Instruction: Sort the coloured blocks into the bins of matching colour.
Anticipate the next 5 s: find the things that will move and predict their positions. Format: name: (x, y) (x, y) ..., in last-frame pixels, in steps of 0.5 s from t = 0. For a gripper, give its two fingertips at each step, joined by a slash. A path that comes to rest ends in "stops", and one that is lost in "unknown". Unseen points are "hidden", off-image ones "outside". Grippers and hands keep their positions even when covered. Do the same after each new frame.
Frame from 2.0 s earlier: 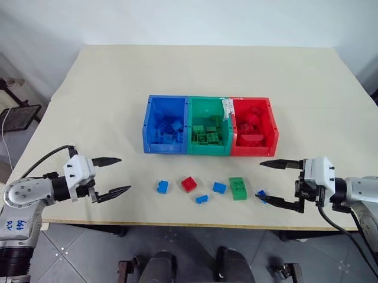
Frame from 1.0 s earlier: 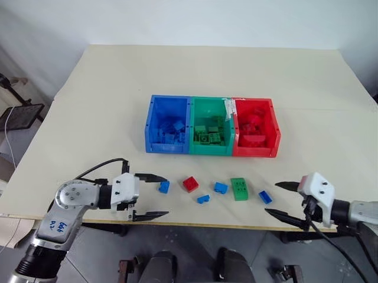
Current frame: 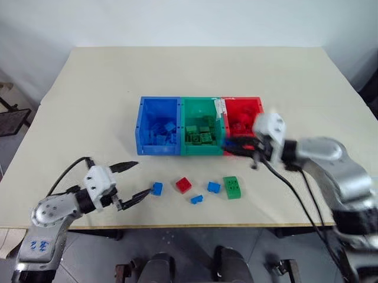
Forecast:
dark blue block: (228, 143) (159, 116) (155, 129) (159, 129) (160, 129) (161, 129) (159, 129) (157, 129) (157, 129) (156, 130) (160, 129)
large green block: (232, 187) (230, 188) (232, 188) (234, 188) (234, 188) (233, 183) (227, 167) (210, 116) (205, 121) (200, 125) (204, 125)
left gripper: (139, 162)/(152, 189) (116, 156)/(137, 176) (130, 149)/(148, 172) (172, 165)/(178, 195) (177, 169)/(180, 199) (166, 170)/(171, 201) (156, 161)/(167, 188) (142, 153)/(158, 178) (159, 160)/(170, 187) (174, 165)/(179, 195) (156, 176)/(161, 207)
right gripper: (225, 139)/(221, 147) (157, 108)/(152, 117) (189, 108)/(175, 133) (258, 162)/(250, 190) (268, 179)/(262, 209) (232, 171)/(232, 195) (228, 157)/(225, 179) (225, 113)/(215, 134) (260, 143)/(251, 167) (278, 166)/(270, 193) (216, 171)/(214, 196)

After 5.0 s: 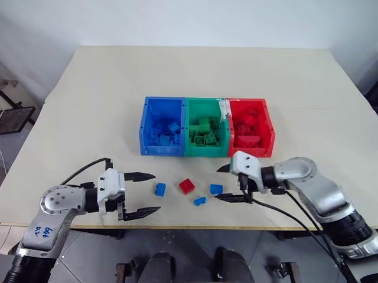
dark blue block: (160, 129) (159, 129) (151, 131) (150, 131) (152, 131) (152, 131) (157, 130) (153, 130) (151, 131) stops
large green block: (204, 125) (204, 125) hidden hidden (197, 125) (196, 125) (201, 125) (197, 124) hidden (196, 125) (194, 125)
blue square block: (216, 189) (219, 185) (158, 113) (154, 127) (155, 129) (154, 129) (159, 128) (155, 128) (153, 129) stops
narrow blue block: (200, 201) (199, 200) (194, 202) (194, 201) (195, 201) (194, 200) (198, 201) (191, 187) (156, 116) (164, 128) (164, 129)
blue square block: (160, 189) (159, 189) (153, 192) (153, 191) (155, 190) (154, 190) (158, 190) (155, 190) stops
left gripper: (156, 176)/(161, 207) (154, 176)/(161, 207) (122, 164)/(141, 185) (137, 160)/(153, 184) (170, 165)/(174, 195) (170, 166)/(172, 198) (149, 179)/(155, 209) (145, 175)/(154, 203) (129, 171)/(144, 194) (128, 165)/(141, 189) (133, 169)/(140, 195)
right gripper: (216, 171)/(214, 196) (216, 180)/(214, 190) (158, 110)/(151, 120) (183, 119)/(172, 143) (255, 162)/(251, 192) (245, 169)/(244, 201) (197, 187)/(199, 210) (193, 183)/(191, 191) (166, 112)/(159, 125) (207, 129)/(200, 157) (247, 162)/(244, 195)

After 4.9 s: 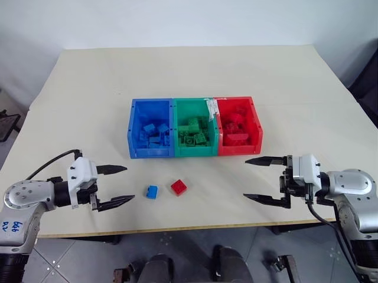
dark blue block: (149, 131) (155, 130) (161, 129) (167, 127) (165, 127) hidden (161, 129) (158, 129) (157, 130) hidden hidden
large green block: (193, 125) (199, 125) (205, 125) (211, 124) hidden (198, 124) stops
blue square block: (149, 129) (156, 128) (162, 127) (168, 126) (165, 126) hidden (161, 127) (159, 127) stops
narrow blue block: (162, 129) (169, 128) (175, 127) (181, 126) hidden hidden (174, 127) (172, 127) stops
red square block: (178, 187) (186, 183) (193, 178) (224, 144) (247, 124) (245, 119) (248, 120) (247, 120) stops
blue square block: (152, 192) (156, 190) (160, 189) (165, 186) hidden (156, 190) (160, 189) (159, 189) (158, 183) (160, 147) (161, 127)
left gripper: (128, 169)/(135, 196) (154, 168)/(161, 190) (180, 168)/(187, 183) (223, 137)/(231, 150) (253, 117)/(262, 129) (209, 124)/(214, 152) (138, 154)/(146, 181) (148, 169)/(153, 196) (168, 172)/(169, 193) (165, 138)/(171, 153) (162, 111)/(175, 123)
right gripper: (245, 162)/(243, 195) (255, 166)/(248, 197) (265, 170)/(253, 200) (287, 158)/(264, 181) (309, 148)/(279, 164) (275, 144)/(253, 169) (232, 160)/(227, 194) (234, 171)/(232, 204) (244, 172)/(239, 204) (258, 150)/(245, 179) (270, 134)/(249, 160)

